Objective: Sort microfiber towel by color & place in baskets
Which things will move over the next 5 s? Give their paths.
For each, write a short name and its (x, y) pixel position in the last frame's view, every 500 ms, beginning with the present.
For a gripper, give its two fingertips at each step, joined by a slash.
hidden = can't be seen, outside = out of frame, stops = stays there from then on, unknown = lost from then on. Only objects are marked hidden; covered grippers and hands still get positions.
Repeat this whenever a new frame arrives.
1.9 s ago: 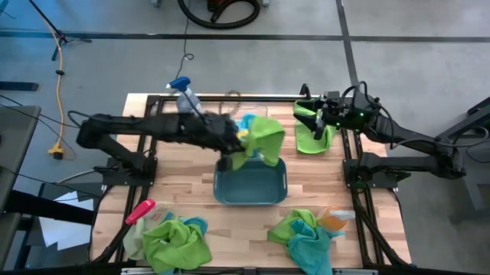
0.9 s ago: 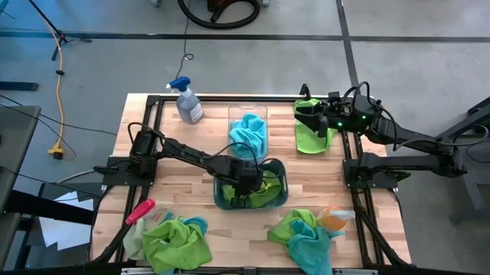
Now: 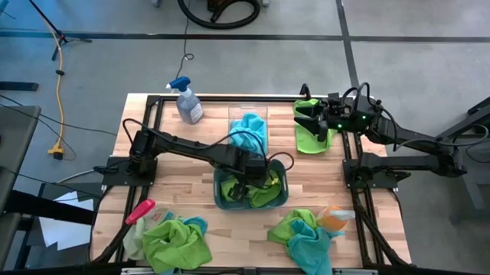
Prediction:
green microfiber towel: (315, 128) (315, 128) (315, 128) (315, 128) (315, 128) (315, 128) (315, 128) (315, 128) (315, 125) (315, 105) (299, 118)
robot's left gripper: (254, 175)/(248, 188) (254, 150)/(253, 166) (232, 124)/(235, 138) (227, 124)/(231, 136) (224, 118)/(227, 131) stops
robot's right gripper: (294, 118)/(295, 110) (294, 120)/(295, 112) (294, 123)/(295, 113) (288, 127)/(288, 117) (279, 120)/(281, 113) (303, 114)/(315, 107) (311, 123)/(323, 119) (312, 126)/(322, 121) (317, 119)/(318, 119) (321, 87)/(321, 87) (320, 71)/(320, 71)

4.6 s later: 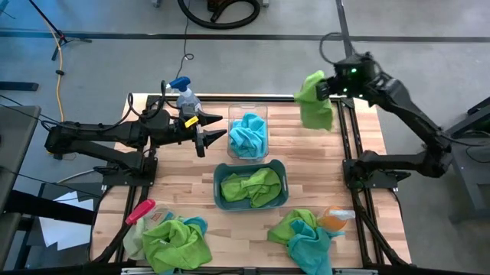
green microfiber towel: (315, 101) (295, 122) (275, 144) (260, 163) (255, 179) (251, 189) stops
robot's left gripper: (223, 118)/(227, 130) (222, 117)/(226, 129) (222, 116)/(226, 129) (223, 119)/(224, 132) (206, 118)/(202, 134) stops
robot's right gripper: (321, 81)/(321, 81) (317, 72)/(317, 72) (278, 103)/(278, 103) (260, 152)/(260, 152) (237, 172)/(237, 172) (263, 184)/(263, 184) (246, 182)/(246, 182) (248, 188)/(248, 188) (245, 188)/(250, 186) (243, 188)/(253, 184) (255, 167)/(265, 161)

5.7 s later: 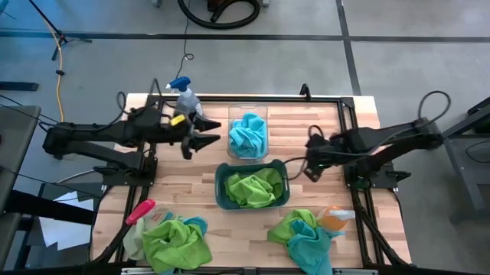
green microfiber towel: (175, 246) (175, 246) (175, 246) (175, 246) (175, 246) (176, 246) (178, 246) (197, 225) (221, 198) (252, 181) (253, 184)
robot's left gripper: (221, 125)/(221, 136) (239, 130)/(240, 141) (230, 172)/(230, 188) (205, 215)/(208, 229) (177, 218)/(179, 234) (173, 220)/(174, 234) (175, 230)/(175, 231) (185, 216)/(185, 216) (219, 181)/(219, 181) (248, 160)/(248, 160) (254, 165)/(254, 165)
robot's right gripper: (308, 165)/(316, 155) (300, 160)/(301, 151) (293, 158)/(296, 148) (288, 167)/(290, 157) (287, 169)/(290, 159) (287, 168)/(290, 158) (287, 166)/(290, 156) (287, 166)/(290, 156) (287, 166)/(290, 156) (288, 162)/(291, 152) (295, 155)/(297, 145)

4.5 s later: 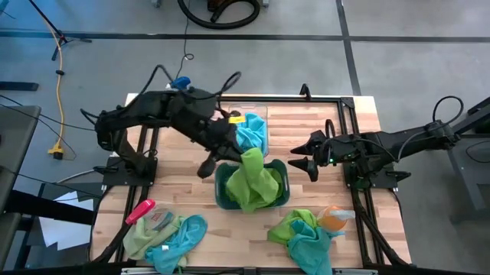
robot's left gripper: (248, 160)/(248, 160) (254, 165)/(254, 165) (247, 176)/(247, 176) (252, 183)/(252, 183) (251, 187)/(251, 187) (257, 187)/(255, 188) (260, 184)/(252, 188) (263, 180)/(254, 186) (258, 176)/(250, 183) (244, 160)/(238, 171) (237, 136)/(236, 147)
robot's right gripper: (288, 162)/(291, 152) (295, 155)/(297, 145) (296, 154)/(298, 144) (295, 152)/(298, 143) (292, 150)/(295, 141) (291, 150)/(295, 141) (291, 150)/(295, 141) (291, 150)/(295, 141) (291, 150)/(295, 141) (292, 143)/(297, 134) (291, 141)/(295, 133)

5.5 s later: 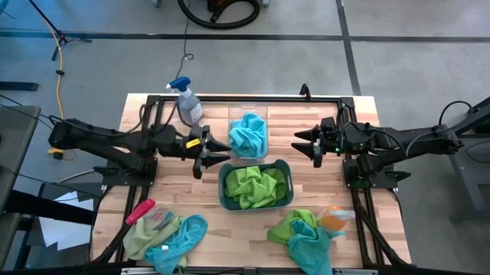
blue microfiber towel: (309, 244) (309, 244) (309, 244) (309, 244) (309, 244) (309, 244) (309, 244) (309, 244) (309, 245) (305, 241) (278, 216)
robot's right gripper: (291, 144)/(294, 135) (291, 143)/(294, 134) (291, 143)/(294, 133) (288, 154)/(286, 145) (295, 201)/(294, 188) (306, 232)/(301, 217) (311, 242)/(306, 227) (314, 239)/(309, 225) (315, 236)/(311, 227) (316, 232)/(316, 232) (292, 208)/(292, 208)

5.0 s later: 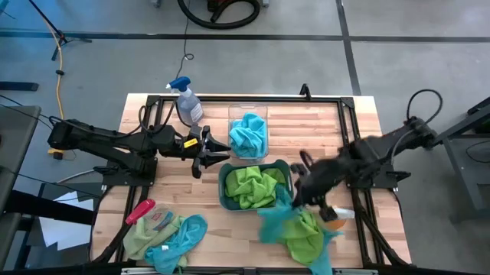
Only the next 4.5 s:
blue microfiber towel: (278, 216) (260, 160) (250, 122) (249, 126) (248, 130) (248, 133) (247, 133) (245, 134) stops
robot's left gripper: (231, 149)/(230, 156) (218, 134)/(215, 142) (210, 116)/(209, 124) (203, 110)/(202, 118) (198, 111)/(197, 120) (198, 108)/(197, 117) stops
robot's right gripper: (292, 208)/(292, 208) (270, 146)/(270, 146) (257, 107)/(257, 107) (252, 116)/(252, 116) (248, 128)/(248, 128) (259, 136)/(259, 136) (255, 137)/(255, 137) (256, 138)/(256, 137) (249, 131)/(248, 122) (255, 125)/(255, 117)

